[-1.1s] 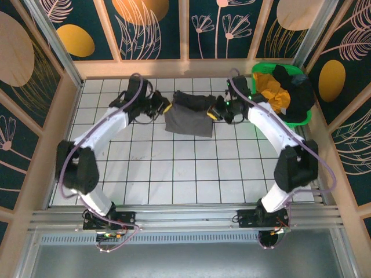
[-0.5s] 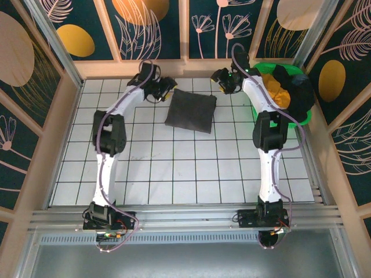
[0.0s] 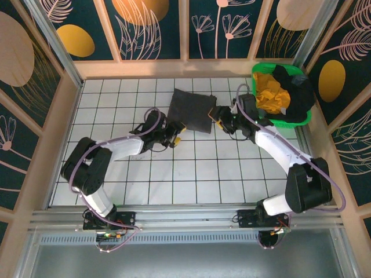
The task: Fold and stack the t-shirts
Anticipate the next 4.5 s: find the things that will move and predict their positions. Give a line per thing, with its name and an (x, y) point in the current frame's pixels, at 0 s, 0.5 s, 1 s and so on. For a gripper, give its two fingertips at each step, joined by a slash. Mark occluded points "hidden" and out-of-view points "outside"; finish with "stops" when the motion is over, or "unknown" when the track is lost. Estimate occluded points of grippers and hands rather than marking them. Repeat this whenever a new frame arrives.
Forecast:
dark gray t-shirt: (191, 111) (191, 111) (182, 106) (144, 106) (114, 108) stops
robot's left gripper: (179, 138)/(184, 128) (186, 129)/(189, 120) (187, 121)/(187, 121) (129, 119)/(129, 119) (108, 120)/(108, 120) (115, 120)/(116, 114) (101, 114)/(107, 97) (76, 136)/(90, 119) (90, 138)/(109, 129) (94, 133)/(114, 127)
robot's right gripper: (210, 114)/(217, 122) (216, 114)/(221, 122) (217, 112)/(223, 120) (216, 112)/(221, 120) (205, 112)/(210, 119) (199, 109)/(204, 115) (202, 98)/(213, 109) (255, 115)/(275, 125) (250, 130)/(270, 134) (253, 128)/(273, 132)

